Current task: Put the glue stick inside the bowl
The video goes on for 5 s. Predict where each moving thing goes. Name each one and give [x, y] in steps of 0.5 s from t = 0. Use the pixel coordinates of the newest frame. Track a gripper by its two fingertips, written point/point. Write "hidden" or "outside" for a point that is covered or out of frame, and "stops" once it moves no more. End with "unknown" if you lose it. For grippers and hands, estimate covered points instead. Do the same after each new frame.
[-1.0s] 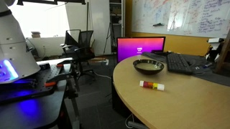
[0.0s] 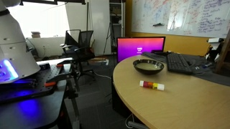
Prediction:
glue stick: [152, 85] [152, 85] [152, 85] [152, 85] [152, 85] [152, 85] [155, 86] [155, 85] [155, 86] [155, 85] [163, 78]
gripper: outside/[125, 2] [137, 48]/[138, 46] [144, 59]/[145, 55] [143, 67]/[146, 63] [149, 82]/[151, 75] [154, 87]/[155, 83] [164, 85]/[164, 85] [163, 86]/[163, 83] [158, 86]/[160, 79] [157, 90]/[159, 85] [166, 83]/[166, 80]

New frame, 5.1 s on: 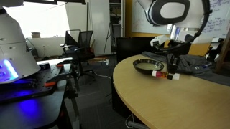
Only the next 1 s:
glue stick: [166, 75] [152, 65] [145, 63]
gripper: [170, 79]/[170, 76] [154, 67]/[155, 65] [147, 63]/[147, 61]

